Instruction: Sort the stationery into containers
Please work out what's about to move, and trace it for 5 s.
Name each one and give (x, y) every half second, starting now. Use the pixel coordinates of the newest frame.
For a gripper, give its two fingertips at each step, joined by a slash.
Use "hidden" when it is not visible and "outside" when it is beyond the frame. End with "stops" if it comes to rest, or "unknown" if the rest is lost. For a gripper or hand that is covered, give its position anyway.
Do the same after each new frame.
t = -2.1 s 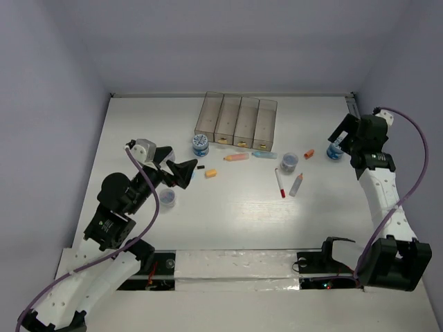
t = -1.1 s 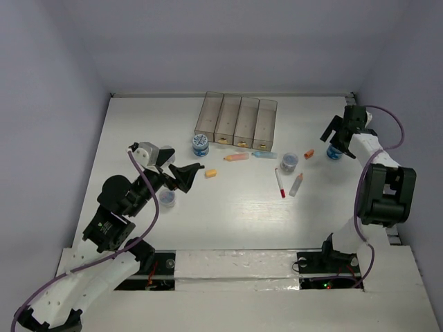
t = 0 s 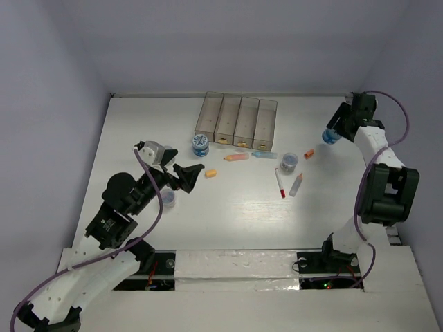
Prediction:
blue jar with patterned lid: (333, 134) (289, 93) (268, 95) (269, 105) (267, 110) stops
blue jar with patterned lid: (200, 145) (200, 145) (200, 145) (200, 145) (200, 145) (200, 145) (200, 145) (200, 145) (200, 145) (197, 147) (243, 101)
robot's left gripper: (179, 150)/(203, 164) (179, 150)/(203, 163) (183, 151)/(207, 161) (182, 151)/(206, 160) (180, 151)/(205, 159) (185, 151)/(206, 156) (189, 148)/(210, 152) (188, 143)/(210, 147) (191, 140)/(209, 144) (190, 140)/(204, 143) (230, 95)/(246, 98)
robot's right gripper: (330, 126)/(344, 134) (288, 79)/(302, 83) (264, 93)/(278, 93) (264, 100)/(278, 100) (260, 101)/(279, 100) (266, 103)/(286, 104) (273, 138)/(291, 138) (275, 141)/(292, 140) (272, 142)/(288, 141) (271, 142)/(287, 142) (278, 139)/(296, 141)

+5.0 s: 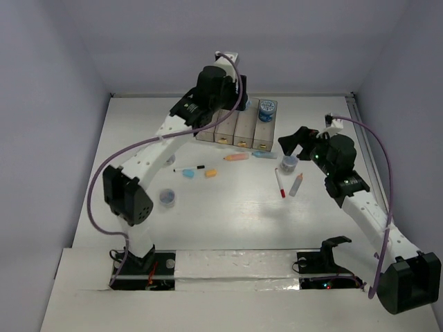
blue jar with patterned lid: (243, 101) (258, 123) (262, 125) (263, 134) stops
small clear jar: (289, 163) (289, 163) (289, 163) (289, 163) (289, 163) (289, 163) (289, 163) (289, 155) (275, 106) (266, 104) (258, 104)
robot's left gripper: (230, 95)/(246, 98) (249, 115)/(263, 118) (256, 117)/(269, 121) (255, 120)/(275, 126) (248, 107)/(271, 115) (192, 135)/(219, 142) (179, 154)/(206, 161) (182, 155)/(208, 163) (178, 154)/(205, 161) (173, 153)/(200, 158) (171, 153)/(198, 157)
robot's right gripper: (278, 139)/(296, 141) (285, 138)/(304, 142) (285, 138)/(304, 142) (284, 139)/(303, 143) (283, 143)/(302, 148) (281, 152)/(302, 157) (282, 158)/(300, 162) (286, 155)/(300, 157) (273, 102)/(287, 104) (248, 88)/(260, 89) (245, 92)/(257, 93)

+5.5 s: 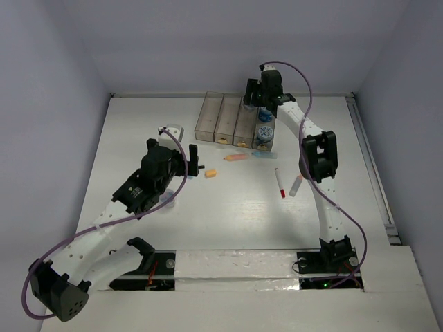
small clear jar: hidden hidden hidden (168, 156) (169, 155) (169, 148) hidden (247, 112) (247, 119) (245, 124) (245, 124)
robot's left gripper: (170, 152)/(197, 157) (168, 152)/(195, 155) (155, 158)/(180, 157) (157, 155)/(181, 154) (159, 152)/(176, 151) (161, 146)/(174, 145) (211, 86)/(226, 86) (240, 103)/(253, 104) (240, 112)/(252, 114) (238, 113)/(255, 116) (237, 97)/(260, 102)
robot's right gripper: (243, 99)/(255, 100) (238, 90)/(256, 91) (258, 95)/(277, 95) (267, 145)/(284, 144) (265, 155)/(281, 153) (263, 156)/(279, 153) (267, 154)/(284, 154) (272, 151)/(290, 152) (271, 152)/(289, 153) (270, 154)/(288, 155) (265, 157)/(282, 157)

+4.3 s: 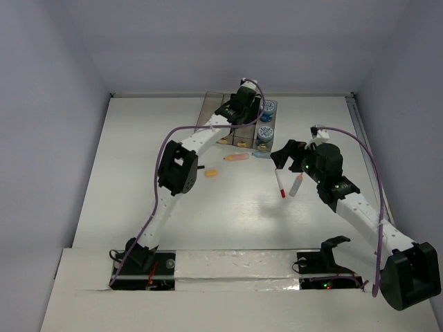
small clear jar: hidden hidden (167, 198) (167, 198) (167, 198) hidden hidden (244, 126) (244, 130) (244, 134) (244, 134)
robot's left gripper: (241, 114)/(253, 117) (237, 109)/(259, 114) (191, 81)/(222, 84) (135, 146)/(166, 143) (114, 158)/(144, 152) (120, 157)/(149, 153) (122, 157)/(152, 153) (132, 154)/(162, 151) (137, 152)/(166, 150) stops
robot's right gripper: (270, 154)/(288, 155) (270, 154)/(287, 155) (248, 168)/(262, 163) (184, 196)/(199, 182) (163, 206)/(178, 190) (163, 198)/(173, 188) (180, 160)/(192, 152) (233, 114)/(246, 111) (238, 125)/(251, 122) (237, 126)/(255, 123) (250, 136)/(269, 134)

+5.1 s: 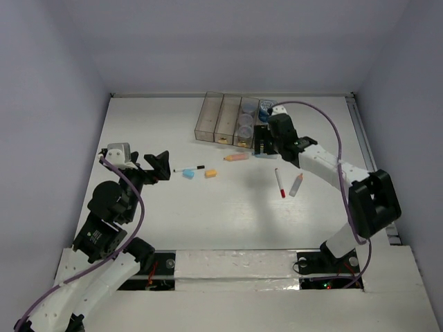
white marker with red cap: (280, 183) (280, 183) (277, 182) (264, 168) (232, 118) (225, 111) (227, 122) hidden (228, 125) stops
robot's right gripper: (256, 146)/(275, 145) (271, 177)/(282, 177) (277, 180)/(278, 180) (265, 168)/(265, 168) (229, 110)/(229, 110) (224, 106)/(229, 107) (214, 116)/(224, 113) (192, 158)/(197, 147) (199, 168)/(204, 158) (198, 172)/(201, 164) (198, 166)/(198, 165)

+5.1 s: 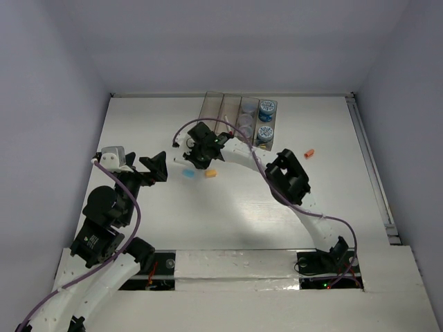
white marker with black cap: (189, 163) (204, 125) (234, 99) (230, 108) (232, 117) stops
grey highlighter with orange tip: hidden hidden (296, 185) (296, 185) (296, 185) (296, 185) (296, 185) (296, 185) (270, 174) (226, 157) (210, 156)
robot's left gripper: (135, 152)/(164, 151) (136, 152)/(165, 151) (137, 151)/(166, 151) (137, 151)/(166, 151) (137, 151)/(166, 152) (139, 152)/(167, 153) (142, 152)/(170, 155) (168, 153)/(192, 163) (201, 167)/(218, 176) (203, 170)/(221, 176) (202, 164)/(214, 165)
robot's right gripper: (198, 166)/(199, 165) (204, 126)/(206, 125) (235, 109)/(236, 109) (228, 114)/(234, 114) (233, 124)/(242, 124) (278, 158)/(292, 161) (292, 173)/(308, 180) (295, 180)/(300, 182) (270, 173)/(274, 174) (216, 152)/(220, 151) (207, 152)/(210, 151)

